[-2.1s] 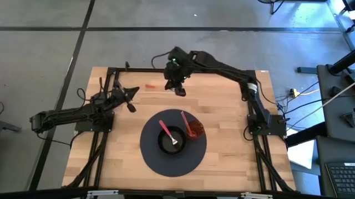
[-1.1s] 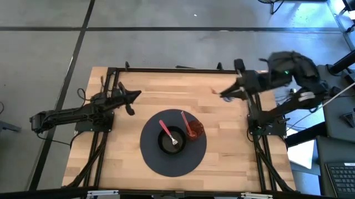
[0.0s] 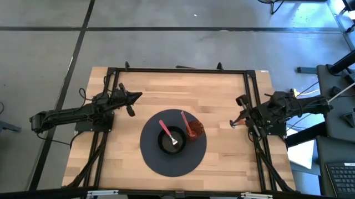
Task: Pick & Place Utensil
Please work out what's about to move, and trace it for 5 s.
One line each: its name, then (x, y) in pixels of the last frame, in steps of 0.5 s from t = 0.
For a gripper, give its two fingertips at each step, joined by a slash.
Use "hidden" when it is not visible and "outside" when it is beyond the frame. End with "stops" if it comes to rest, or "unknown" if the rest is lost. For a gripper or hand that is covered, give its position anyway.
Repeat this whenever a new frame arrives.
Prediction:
orange-handled spoon: (235, 123) (232, 128) (230, 130) (228, 127) (227, 126) (226, 126) (224, 125) (201, 127) (179, 144) (170, 156) (162, 156)
robot's left gripper: (142, 93)/(142, 93) (142, 93)/(142, 94) (143, 94)/(143, 94) (144, 100)/(144, 100) (145, 104)/(145, 104) stops
robot's right gripper: (232, 125)/(232, 124) (227, 131)/(227, 131) (227, 131)/(227, 131) (225, 127)/(225, 127) (225, 127)/(225, 126) (224, 127)/(224, 127) (224, 127)/(224, 127) (202, 126)/(202, 126) (178, 137)/(178, 137) (171, 156)/(171, 156) (161, 156)/(161, 156)

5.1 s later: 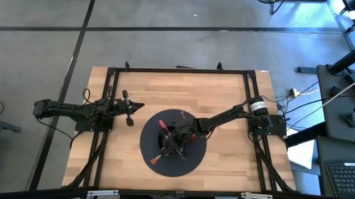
orange-handled spoon: (160, 156) (157, 151) (157, 151) (156, 146) (155, 139) (159, 142) (161, 139) (163, 138) (164, 137) (163, 137) (167, 138)
pink-handled fork: (169, 132) (169, 132) (174, 130) (175, 129) stops
round dark gray placemat: (173, 143) (173, 143) (180, 140) stops
red cup with straw: (195, 129) (195, 129) (204, 125) stops
robot's right gripper: (160, 155)/(160, 155) (156, 151)/(155, 151) (156, 150)/(156, 150) (154, 146)/(154, 145) (158, 137)/(158, 136) (160, 139)/(160, 139) (162, 138)/(161, 138) (163, 137)/(163, 137) (164, 135)/(164, 135) (164, 136)/(164, 134) (164, 135)/(164, 131)

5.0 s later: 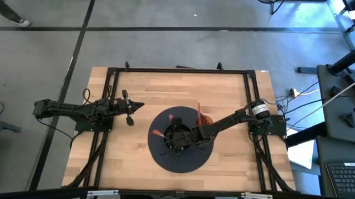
orange-handled spoon: (167, 138) (175, 133) stops
robot's left gripper: (144, 104)/(144, 104) (144, 104)/(144, 104) (145, 106)/(145, 106) (145, 109)/(145, 109) (143, 107)/(143, 107) (143, 106)/(143, 107) (143, 106)/(143, 106) (144, 106)/(144, 106) (144, 106)/(144, 106) (142, 109)/(142, 109) (143, 113)/(143, 114)
robot's right gripper: (164, 135)/(164, 131) (164, 139)/(164, 134) (217, 112)/(217, 112) (262, 103)/(262, 103) (240, 116)/(240, 116) (230, 117)/(230, 117) (225, 114)/(225, 114) (224, 116)/(224, 116) (225, 121)/(225, 121) stops

